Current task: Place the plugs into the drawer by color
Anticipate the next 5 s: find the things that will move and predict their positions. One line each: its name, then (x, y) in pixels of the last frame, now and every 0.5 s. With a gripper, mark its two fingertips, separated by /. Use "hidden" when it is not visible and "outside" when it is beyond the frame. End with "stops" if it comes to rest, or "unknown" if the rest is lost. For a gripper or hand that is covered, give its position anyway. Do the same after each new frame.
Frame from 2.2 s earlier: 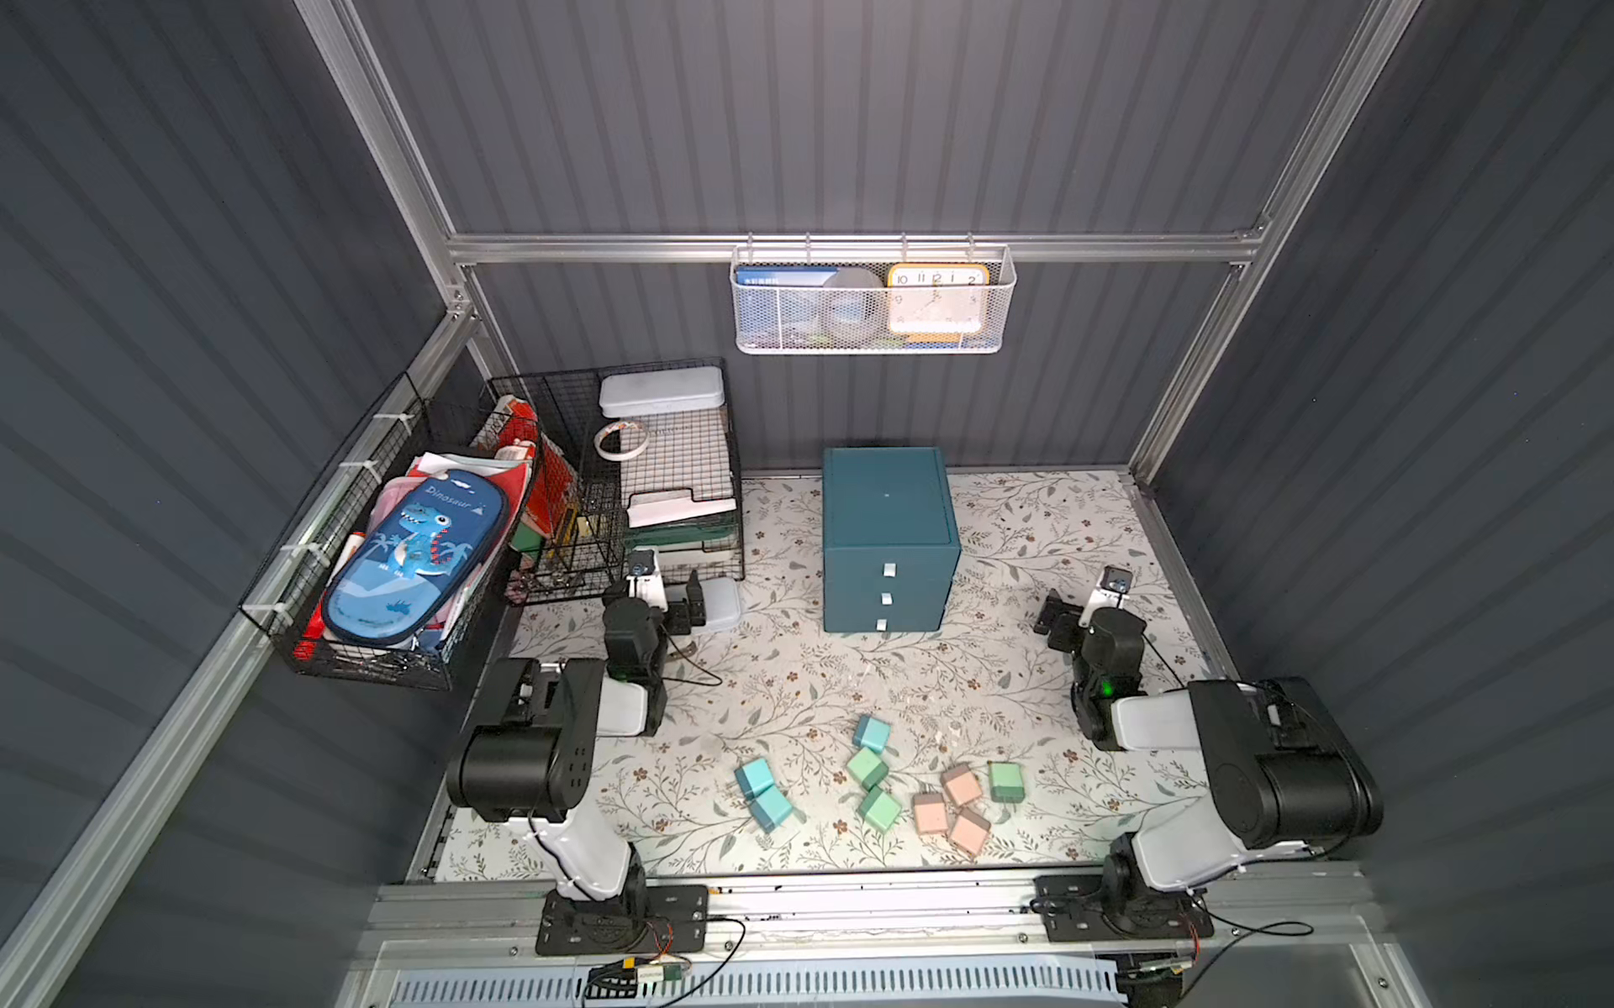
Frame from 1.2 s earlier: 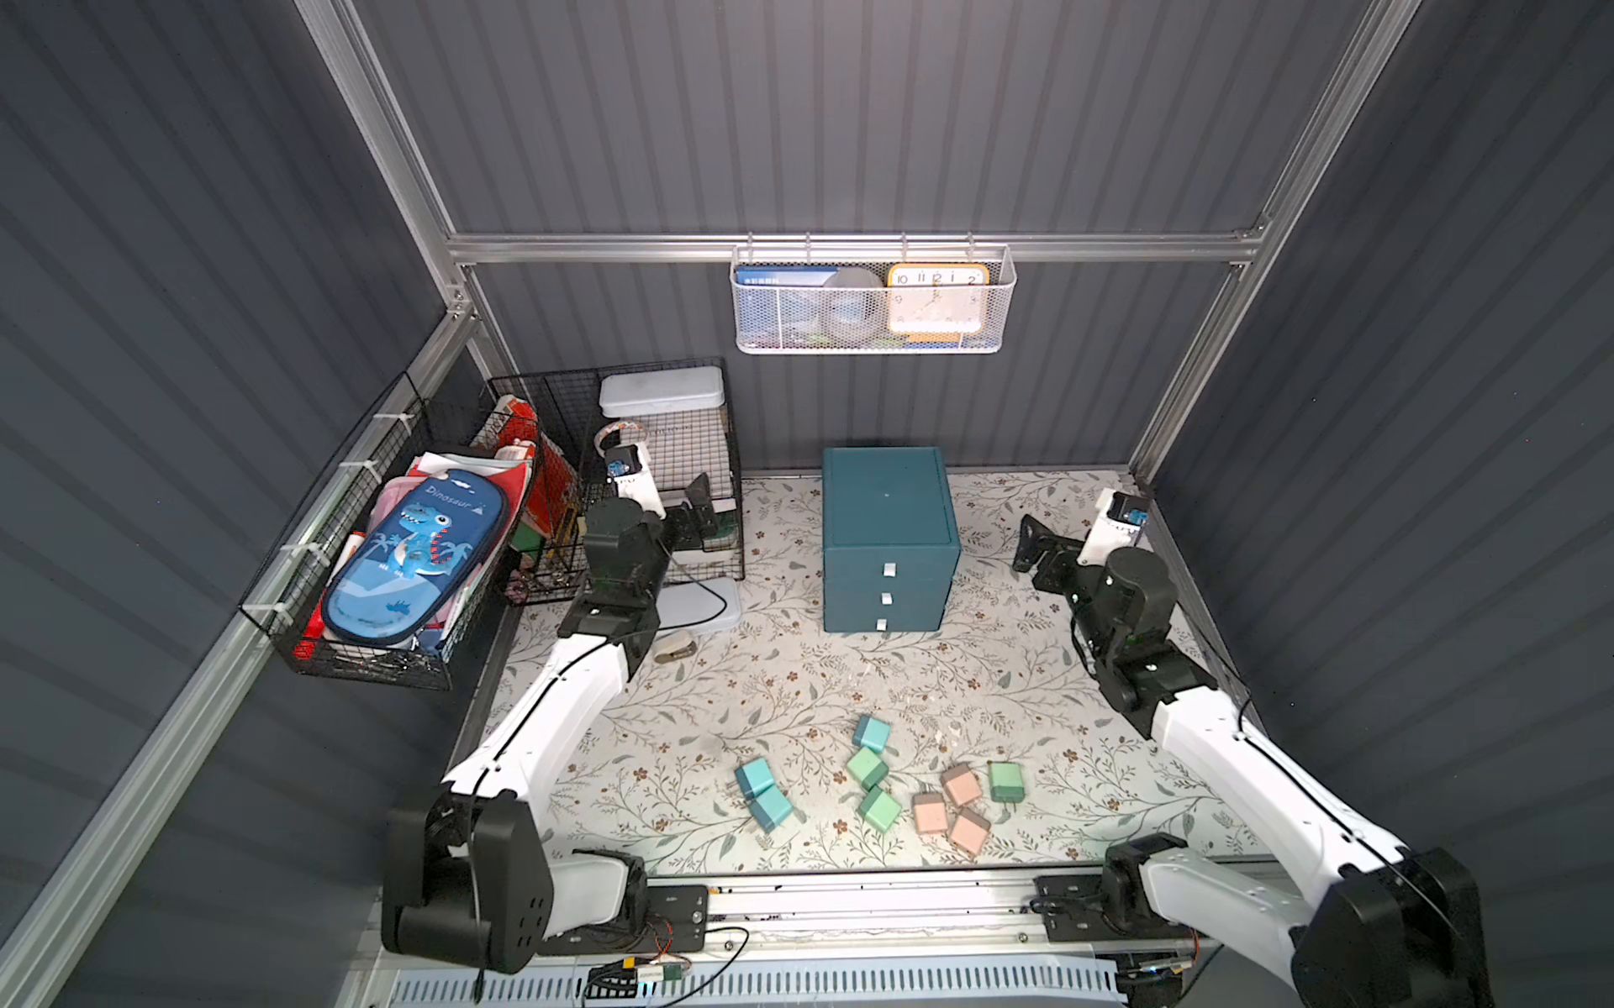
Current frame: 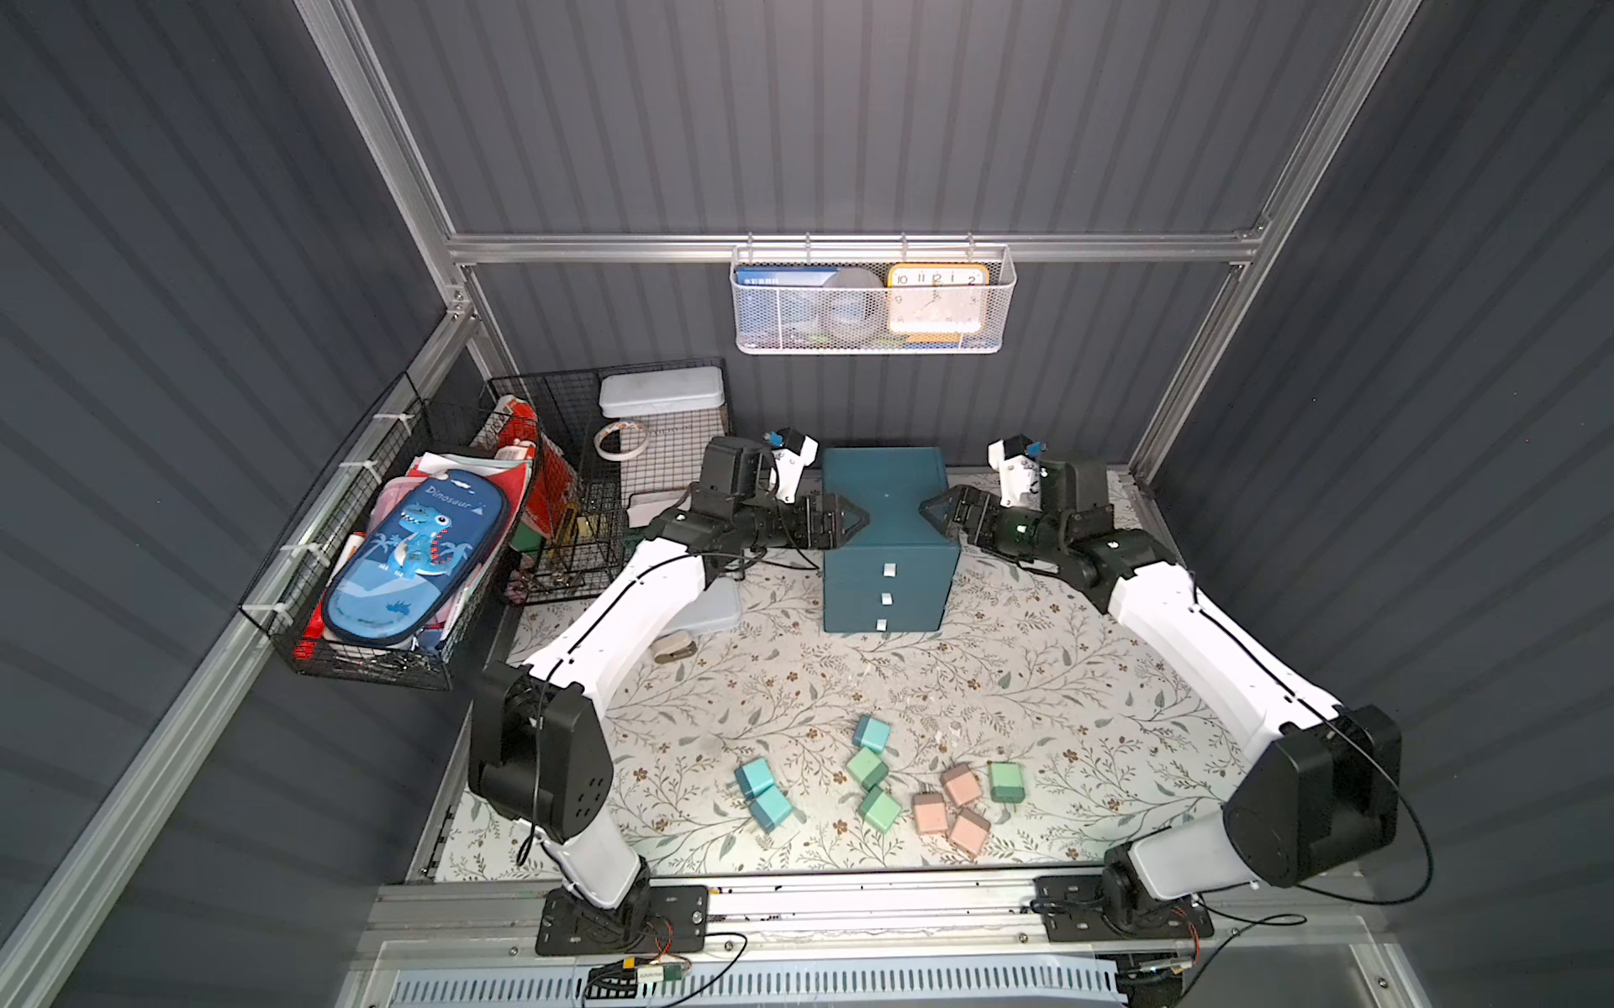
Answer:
teal drawer cabinet: (888, 537) (884, 532) (870, 518) (863, 514) (863, 513) (863, 512) (863, 512) (867, 513) (875, 516) stops
robot's left gripper: (823, 517)/(866, 519) (811, 516)/(859, 521) (816, 521)/(863, 523) (807, 489)/(859, 492) (807, 494)/(852, 494) (791, 493)/(835, 492) (786, 503)/(827, 501) stops
robot's right gripper: (922, 510)/(962, 522) (905, 495)/(944, 506) (867, 436)/(897, 445) (964, 423)/(995, 440) (938, 522)/(948, 545) (919, 518)/(920, 537) (900, 519)/(901, 532) (903, 527)/(903, 528) (932, 566)/(933, 566) (940, 597)/(941, 598) (973, 581)/(988, 591)

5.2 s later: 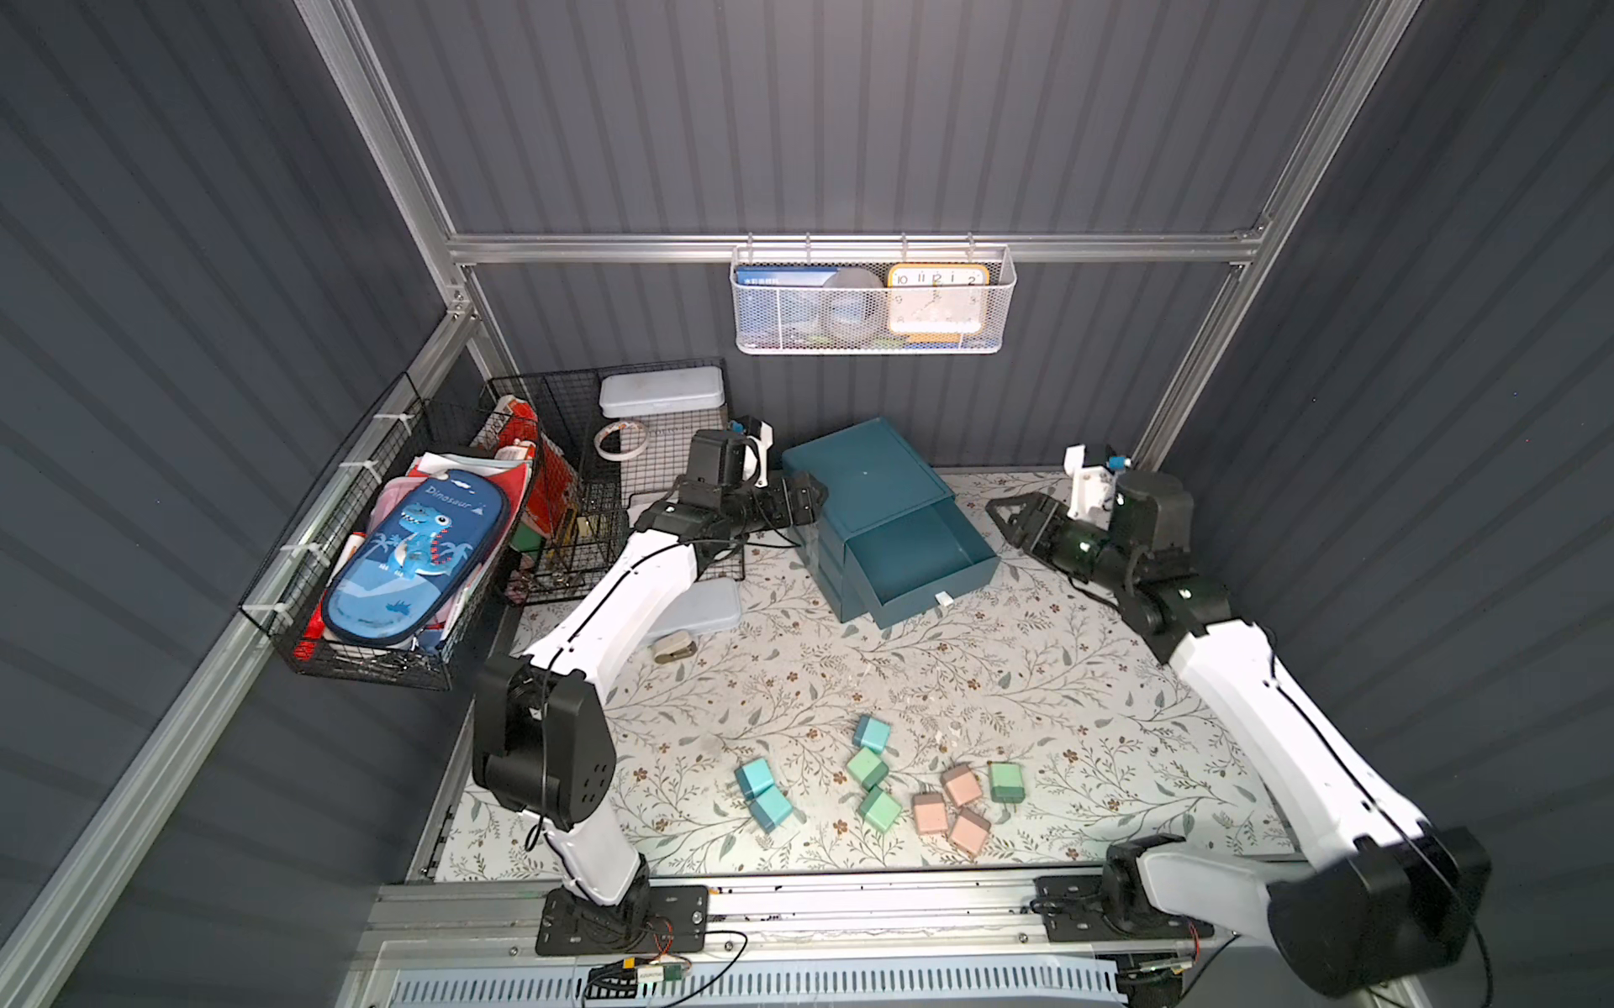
robot's left gripper: (774, 499)/(824, 493) (802, 507)/(850, 498) (820, 488)/(865, 478) (827, 476)/(871, 466) (790, 465)/(842, 459) (769, 498)/(824, 498) (766, 496)/(821, 497) (766, 505)/(820, 505) (765, 505)/(820, 506) (751, 499)/(808, 499) (728, 507)/(789, 504)
robot's right gripper: (989, 509)/(1009, 519) (942, 475)/(970, 484) (937, 475)/(963, 485) (939, 475)/(965, 485) (943, 569)/(984, 564) (891, 743)/(922, 732) (872, 764)/(894, 755) (846, 750)/(870, 740) (797, 741)/(820, 726) (819, 711)/(851, 696) (816, 707)/(853, 691)

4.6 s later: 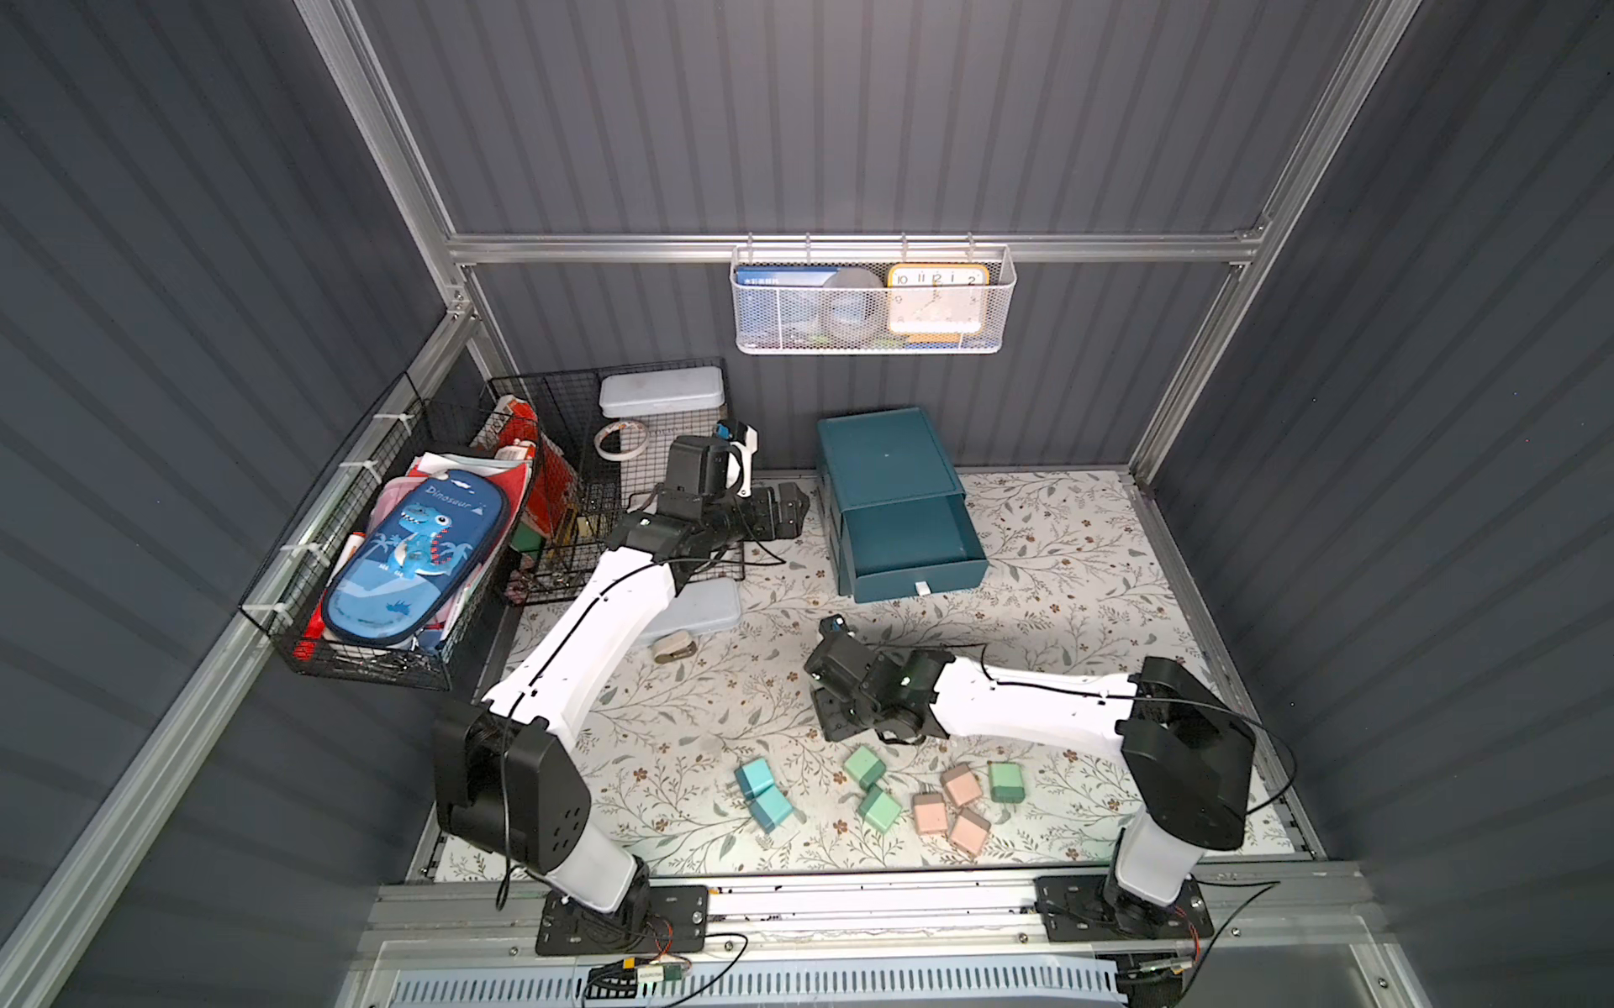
robot's left gripper: (747, 501)/(805, 501) (723, 508)/(785, 505) (715, 507)/(777, 503) (717, 509)/(779, 505) (725, 456)/(788, 451) (730, 469)/(792, 465) (731, 470)/(792, 468) (731, 474)/(792, 472) (727, 478)/(789, 476) (691, 491)/(756, 486) (660, 505)/(724, 495)
robot's right gripper: (819, 710)/(853, 695) (813, 706)/(852, 690) (822, 716)/(855, 703) (828, 716)/(852, 705) (831, 562)/(861, 555) (864, 545)/(891, 538) (868, 550)/(893, 544) (865, 558)/(889, 552) (859, 517)/(895, 510) (781, 699)/(805, 668) (754, 793)/(770, 758)

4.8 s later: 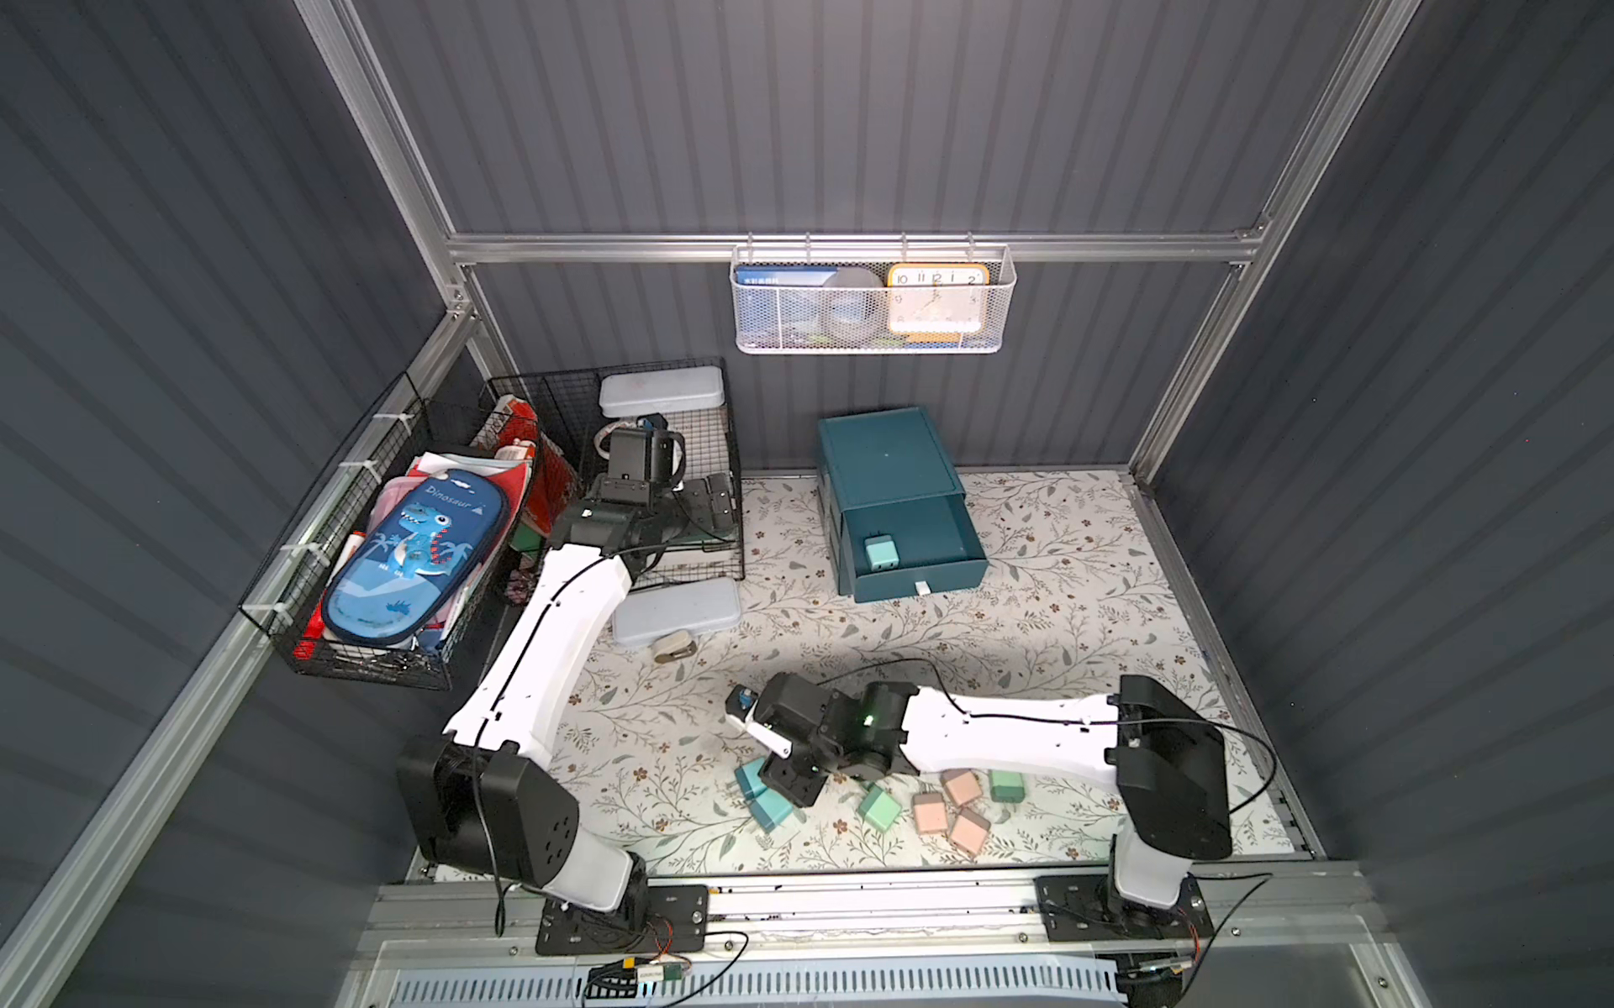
blue plug: (754, 776) (754, 776) (752, 761) (751, 736) (747, 729) (746, 728) (749, 730) (749, 731) (747, 731) (749, 735) (755, 704)
robot's left gripper: (660, 505)/(725, 495) (658, 504)/(723, 494) (659, 502)/(724, 493) (658, 501)/(723, 491) (657, 501)/(723, 491) (649, 471)/(717, 460) (637, 463)/(706, 450) (646, 481)/(712, 468) (646, 481)/(713, 467) (646, 479)/(713, 466) (652, 468)/(718, 455)
robot's right gripper: (766, 781)/(783, 747) (752, 804)/(768, 767) (744, 785)/(762, 749) (755, 742)/(778, 713) (737, 762)/(758, 736) (746, 756)/(754, 714) (752, 754)/(738, 717) (760, 764)/(741, 723) (751, 756)/(729, 714) (755, 759)/(741, 730) (754, 752)/(750, 722)

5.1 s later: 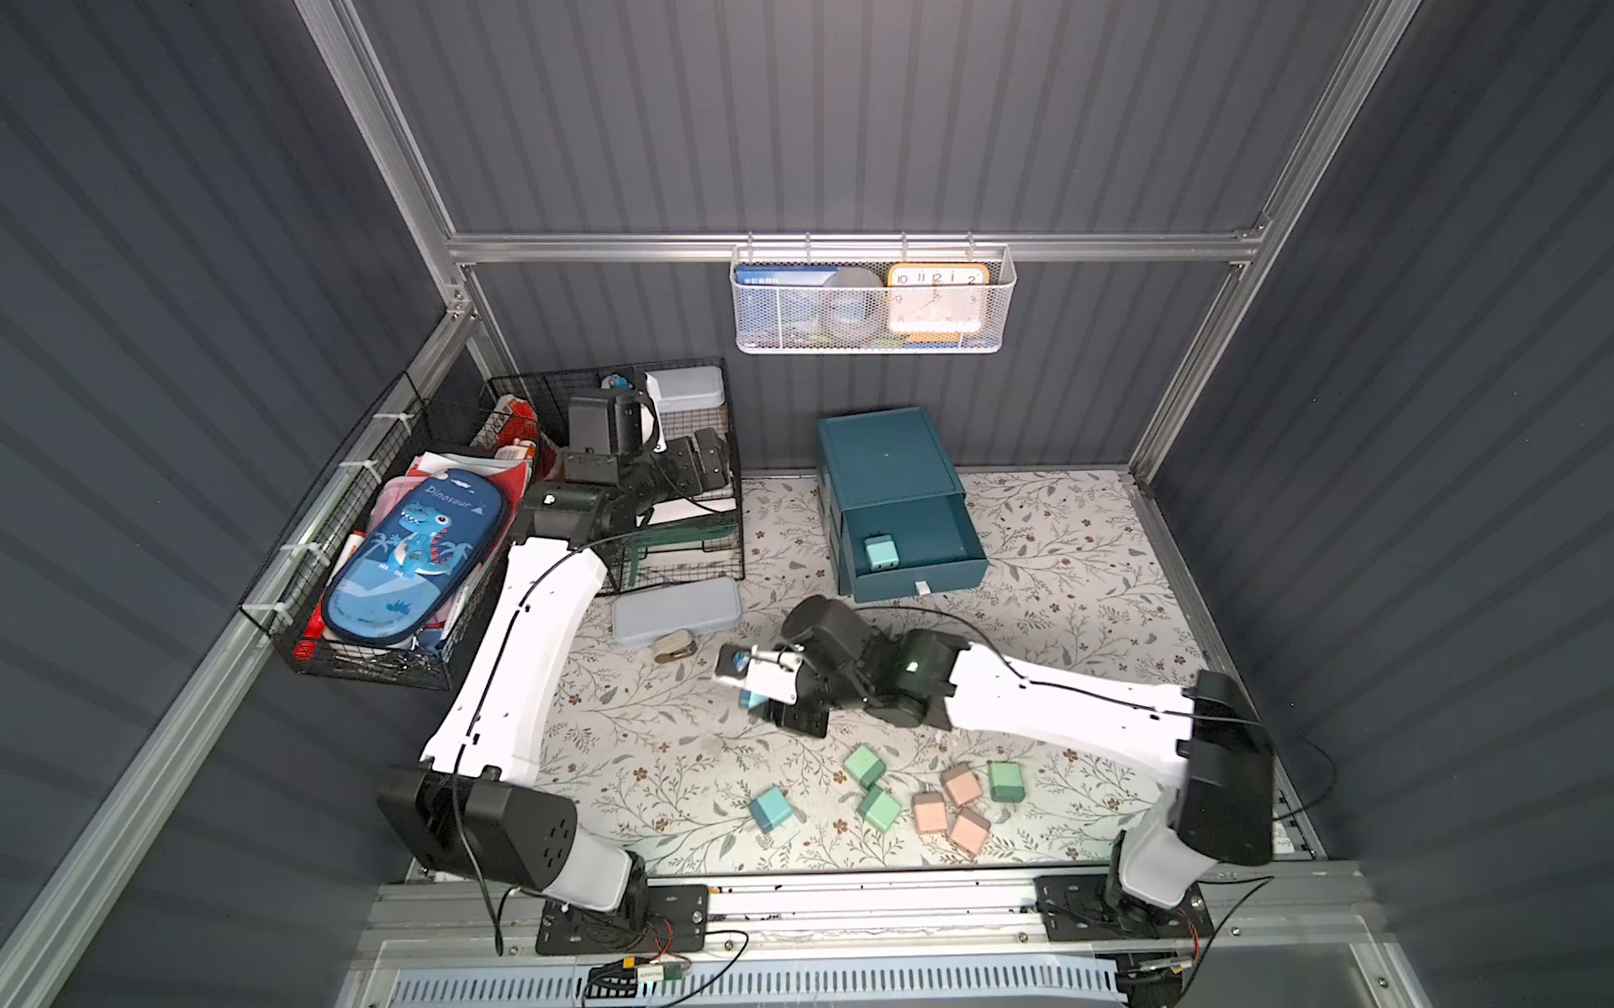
blue plug: (757, 696) hidden hidden hidden (910, 557) stops
robot's left gripper: (657, 462)/(722, 449) (736, 455)/(797, 448) (738, 460)/(798, 454) (739, 460)/(798, 454) (738, 461)/(798, 456) (736, 458)/(796, 453) (732, 460)/(794, 457) (728, 469)/(790, 466) (723, 472)/(785, 469) (712, 474)/(776, 470) (706, 477)/(769, 474)
robot's right gripper: (752, 714)/(755, 682) (870, 521)/(897, 511) (893, 539)/(920, 535) (895, 553)/(920, 548) (890, 553)/(919, 547) (891, 523)/(925, 516) (859, 634)/(881, 615) (821, 710)/(837, 690) (800, 739)/(814, 717) (788, 754)/(801, 732) (781, 772)/(794, 747)

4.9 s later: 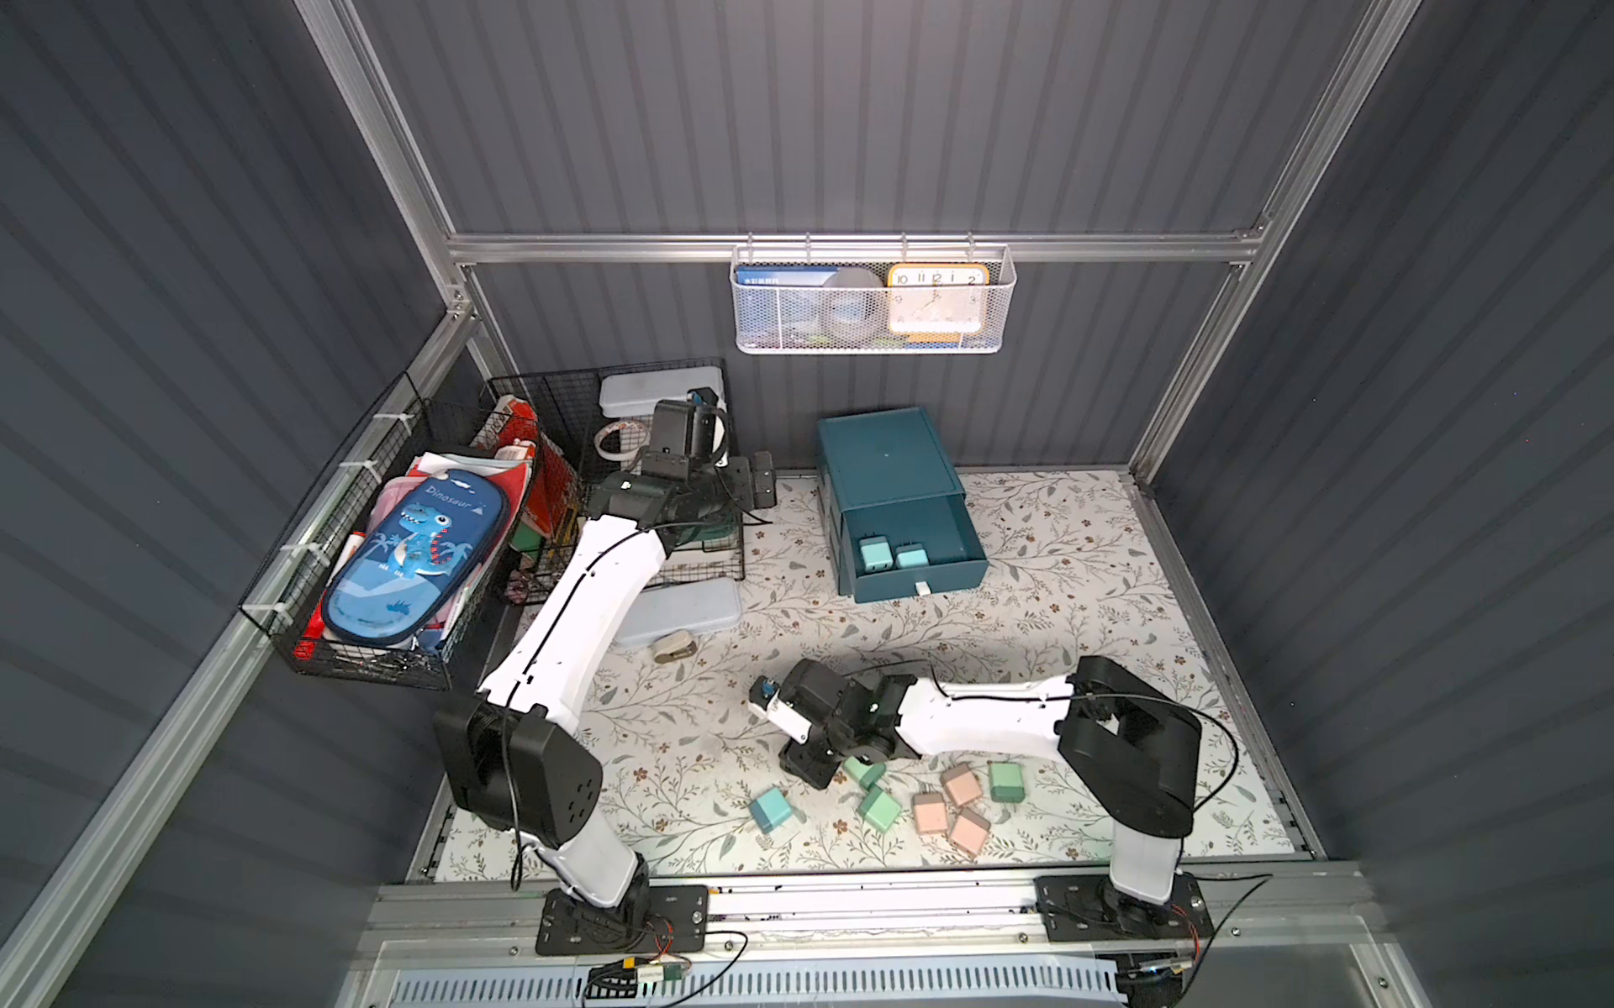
blue plug: (769, 809) (769, 809) (769, 809) (767, 809) (769, 798) (783, 752) (865, 582) hidden hidden hidden (941, 544)
robot's left gripper: (707, 478)/(770, 474) (702, 479)/(766, 476) (697, 474)/(762, 471) (697, 478)/(762, 475) (696, 479)/(761, 476) (695, 479)/(761, 476) (749, 434)/(811, 434) (793, 453)/(848, 460) stops
robot's right gripper: (784, 768)/(796, 744) (783, 786)/(795, 751) (769, 834)/(764, 784) (771, 835)/(758, 779) (768, 815)/(760, 773) (770, 810)/(767, 779) (846, 607)/(866, 586) (921, 522)/(948, 518) (921, 537)/(947, 532) (924, 530)/(955, 523) (948, 546)/(966, 544)

